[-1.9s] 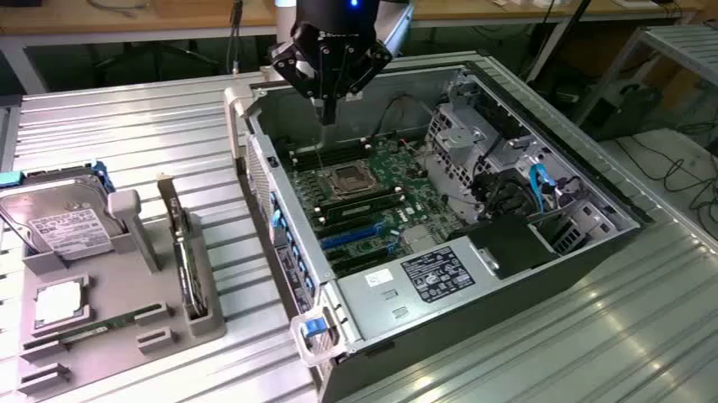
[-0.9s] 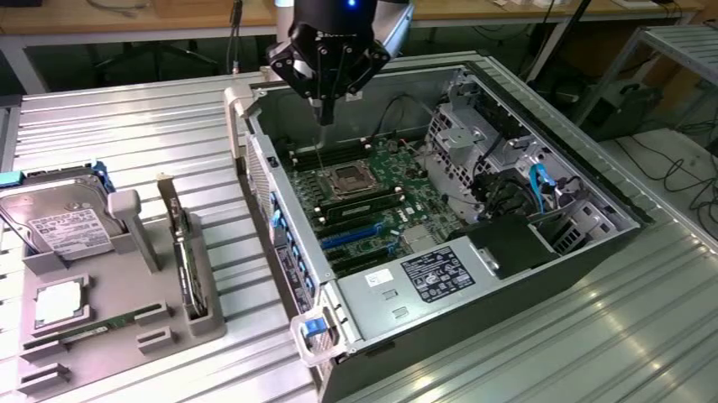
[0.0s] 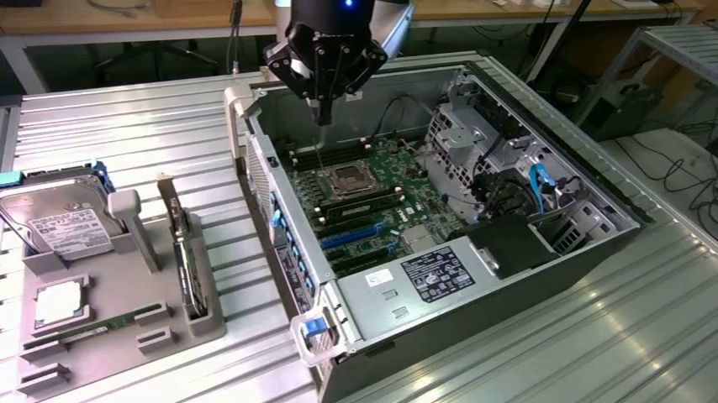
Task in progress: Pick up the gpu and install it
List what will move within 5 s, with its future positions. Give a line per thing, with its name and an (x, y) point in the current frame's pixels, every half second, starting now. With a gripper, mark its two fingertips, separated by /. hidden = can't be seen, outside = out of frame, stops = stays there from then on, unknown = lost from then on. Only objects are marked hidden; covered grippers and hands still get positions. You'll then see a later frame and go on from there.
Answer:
gripper: (323, 120)/(323, 120) (323, 120)/(322, 120) (321, 120)/(321, 120) (319, 121)/(318, 121) (316, 121)/(315, 121) (314, 122)/(314, 122) (312, 122)/(312, 122) (310, 122)/(310, 122) stops

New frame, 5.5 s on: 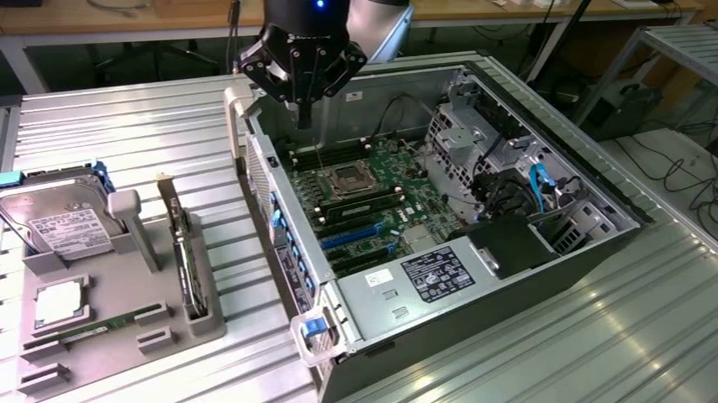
gripper: (303, 123)/(303, 124) (302, 124)/(301, 124) (300, 124)/(299, 124) (298, 125)/(298, 125) (297, 125)/(296, 125) (294, 126)/(294, 126) (293, 126)/(292, 126) (291, 127)/(290, 127) stops

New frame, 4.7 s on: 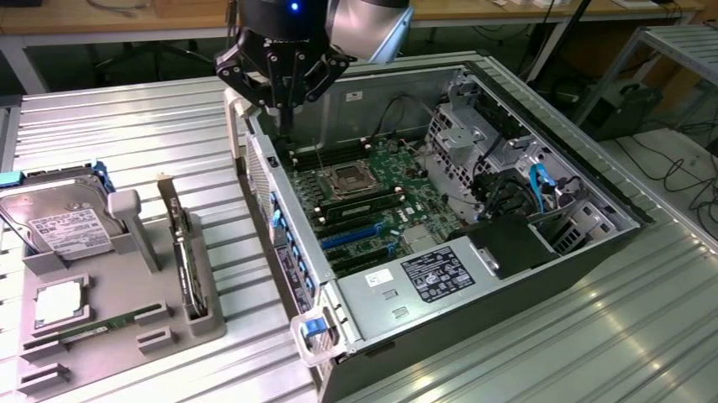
gripper: (286, 129)/(286, 129) (284, 129)/(284, 129) (283, 130)/(282, 130) (280, 131)/(280, 131) (278, 132)/(278, 132) (276, 133)/(275, 133) (273, 134)/(272, 135) (270, 136)/(270, 136) (268, 137)/(267, 137) stops

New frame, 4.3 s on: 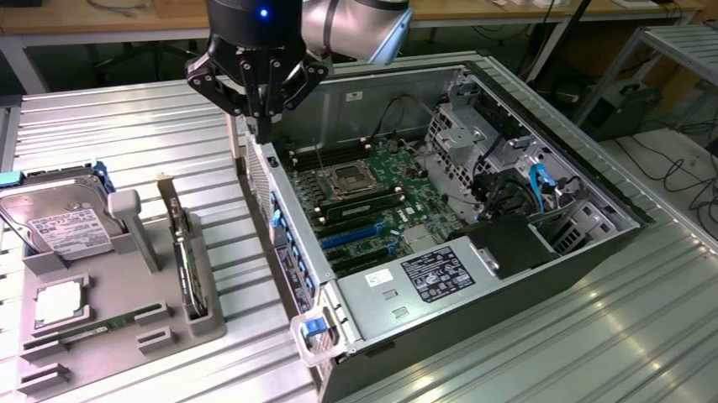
gripper: (266, 138)/(265, 138) (264, 139)/(263, 139) (261, 140)/(261, 140) (259, 141)/(259, 141) (257, 142)/(257, 142) (255, 142)/(255, 142) (253, 143)/(253, 143) (250, 146)/(249, 146) (245, 147)/(245, 148) (240, 150)/(239, 150) (236, 151)/(235, 151)

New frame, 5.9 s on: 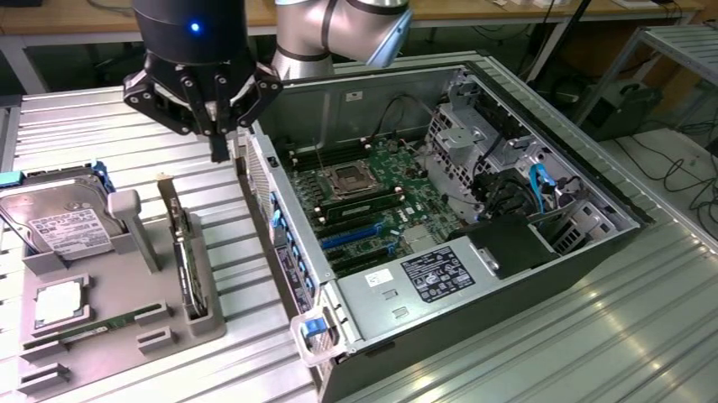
gripper: (222, 156)/(221, 156) (210, 159)/(209, 159) (197, 161)/(196, 162) (186, 164)/(186, 164) (177, 165)/(177, 165) (165, 168)/(164, 168) (154, 170)/(153, 170) (143, 172)/(142, 173) stops

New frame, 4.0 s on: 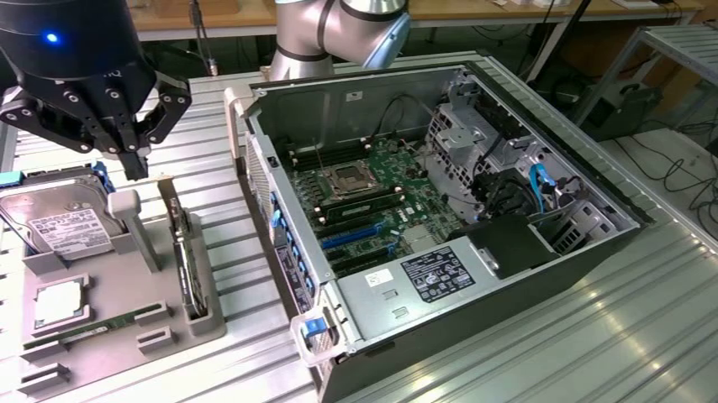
gripper: (140, 173)/(140, 173) (140, 173)/(140, 173) (140, 173)/(140, 173) (143, 173)/(137, 174) (157, 170)/(122, 176) (167, 168)/(111, 178) (173, 174)/(108, 186) (175, 179)/(111, 190) (175, 179)/(111, 191) (176, 181)/(112, 193) (177, 186)/(114, 198)

